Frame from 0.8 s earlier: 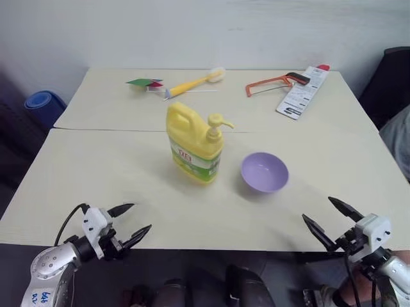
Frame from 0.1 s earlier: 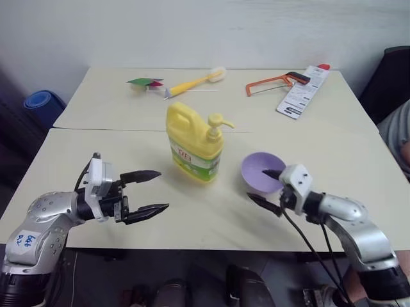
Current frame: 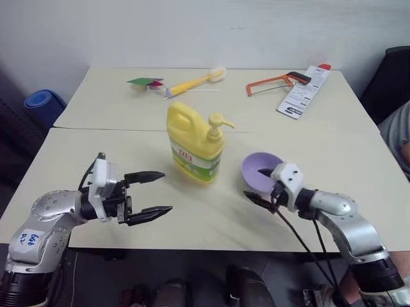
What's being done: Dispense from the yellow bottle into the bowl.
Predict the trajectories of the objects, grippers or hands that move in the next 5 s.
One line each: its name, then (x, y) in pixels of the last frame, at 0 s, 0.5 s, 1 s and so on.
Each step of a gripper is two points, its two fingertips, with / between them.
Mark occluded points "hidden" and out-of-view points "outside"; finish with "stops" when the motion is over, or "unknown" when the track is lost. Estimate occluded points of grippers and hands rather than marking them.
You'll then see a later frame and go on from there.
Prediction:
purple bowl: (265, 173) (265, 173) (263, 163) (261, 153) (258, 145) (256, 144) (255, 145) (255, 144) (257, 146) (270, 157) (290, 172)
left gripper: (165, 175)/(173, 207) (171, 178)/(179, 210) (184, 138)/(192, 164) (197, 98)/(204, 117) (218, 98)/(221, 106) (229, 109)/(230, 112) (230, 112)/(231, 114) (229, 115)/(229, 118) (225, 120)/(226, 123) (191, 147)/(194, 152) (136, 190)/(143, 198)
right gripper: (258, 170)/(243, 191) (250, 173)/(236, 193) (250, 170)/(240, 185) (249, 167)/(243, 176) (246, 163)/(242, 170) (244, 161)/(239, 168) (242, 161)/(238, 168) (242, 161)/(237, 168) (244, 163)/(240, 169) (257, 169)/(253, 178) (275, 178)/(271, 190)

